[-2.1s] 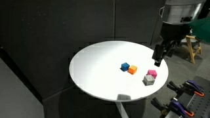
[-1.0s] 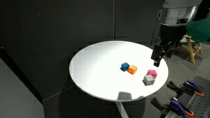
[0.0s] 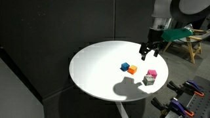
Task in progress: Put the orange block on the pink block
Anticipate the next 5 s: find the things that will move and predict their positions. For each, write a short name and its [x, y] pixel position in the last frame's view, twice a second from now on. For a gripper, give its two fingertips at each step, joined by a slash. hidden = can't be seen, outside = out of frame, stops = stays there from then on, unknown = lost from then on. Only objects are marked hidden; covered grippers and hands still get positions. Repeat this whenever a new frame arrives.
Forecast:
gripper: [155, 57]/[144, 60] [153, 58]/[142, 61] [151, 58]/[142, 60] [147, 57]/[138, 60] [143, 59]/[136, 63] [141, 61]/[134, 65] [138, 63]/[131, 67] [136, 65]/[130, 69] [136, 66]/[130, 70] [135, 68]/[131, 71] [134, 65]/[131, 67]

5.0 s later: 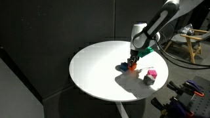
orange block: [132, 66] [133, 61] [137, 59] [143, 59] [149, 60] [152, 63] [156, 65] [159, 66] [158, 67] [156, 68] [155, 69]
gripper: [134, 65]/[131, 67] [135, 60]/[131, 61] [140, 58]/[136, 60] [145, 57]/[141, 59] [151, 59]/[147, 61] [157, 64]/[153, 66] [160, 66]/[156, 68] [161, 65]/[157, 67] [161, 67]/[157, 68] [158, 67]/[154, 68] [157, 68]/[153, 70]

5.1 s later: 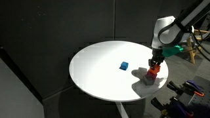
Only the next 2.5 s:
gripper: [157, 68]/[153, 70] [158, 68]/[152, 71] [159, 67]/[151, 71] [161, 64]/[153, 68] [159, 58]/[151, 61] [158, 52]/[149, 56]

